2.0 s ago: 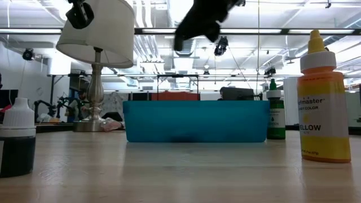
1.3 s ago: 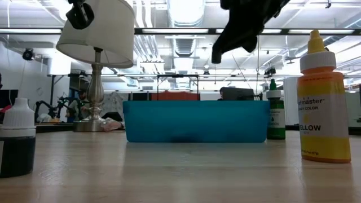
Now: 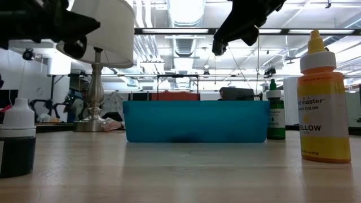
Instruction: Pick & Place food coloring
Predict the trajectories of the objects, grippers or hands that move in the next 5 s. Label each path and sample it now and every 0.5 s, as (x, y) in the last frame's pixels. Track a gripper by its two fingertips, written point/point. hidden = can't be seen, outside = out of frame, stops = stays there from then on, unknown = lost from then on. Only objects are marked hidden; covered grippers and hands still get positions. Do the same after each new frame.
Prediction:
dark food coloring bottle: (217, 46) (217, 46) (217, 46) (218, 43) (218, 54) (219, 82) (223, 93) (222, 97) (222, 101) (220, 102) hidden
robot's left gripper: (94, 15)/(94, 15) (91, 32)/(91, 32) (93, 44)/(93, 44) stops
robot's right gripper: (214, 41)/(215, 43) (214, 41)/(215, 43) (214, 42)/(215, 43) (213, 31)/(213, 33) (219, 54)/(220, 56) (212, 84)/(212, 85) (219, 94)/(220, 95) (218, 98)/(219, 99) (218, 98)/(219, 98) (216, 98)/(217, 98) (214, 106)/(215, 106)

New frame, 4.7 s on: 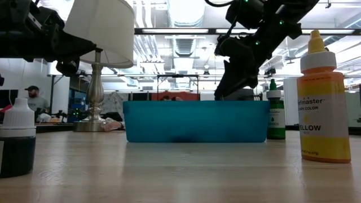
robot's right gripper: (216, 97)/(217, 98) (210, 112)/(211, 113) (207, 119)/(208, 119) (210, 125)/(211, 125) (210, 127)/(211, 127) (209, 128)/(212, 128) (208, 125)/(212, 126) (207, 114)/(211, 115) (208, 61)/(210, 68) outside outside

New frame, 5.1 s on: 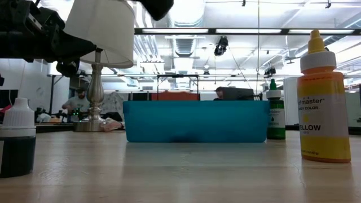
robot's right gripper: outside outside outside outside outside outside/(42, 27) outside/(14, 77) outside/(16, 124) outside/(14, 139) outside (3, 31)/(6, 38)

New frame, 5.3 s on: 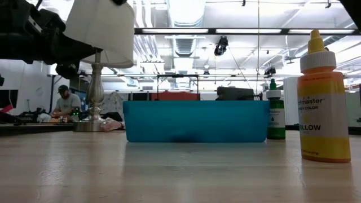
dark food coloring bottle with white cap: hidden hidden (159, 12) (181, 41) (192, 64) (191, 86) hidden hidden hidden hidden hidden
robot's right gripper: outside outside outside (176, 15)/(175, 18) (189, 63)/(188, 64) (186, 84)/(186, 84) (186, 99)/(186, 100) (188, 109)/(189, 109) (189, 113)/(190, 113) (190, 113)/(191, 113) (189, 116)/(190, 116)

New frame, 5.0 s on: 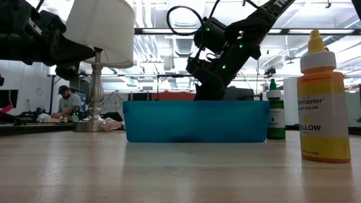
robot's right gripper: (189, 116)/(190, 116) (187, 120)/(188, 120) (189, 122)/(189, 122) (188, 122)/(189, 122) (186, 121)/(187, 121) (187, 123)/(188, 123) (188, 124)/(189, 124) (188, 124)/(190, 124) (186, 121)/(188, 122) (181, 92)/(183, 94) (184, 26)/(183, 31)

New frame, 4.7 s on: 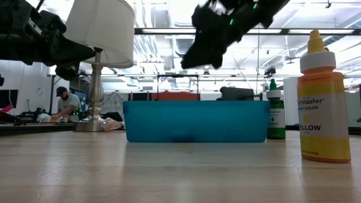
robot's right gripper: (179, 68)/(181, 72) (193, 5)/(192, 10) (250, 1)/(245, 11) outside/(263, 7) outside/(276, 4) (282, 8)/(271, 20) (276, 23)/(266, 33) (281, 48)/(270, 55) (281, 71)/(268, 76) (279, 85)/(267, 89) (278, 92)/(265, 95)

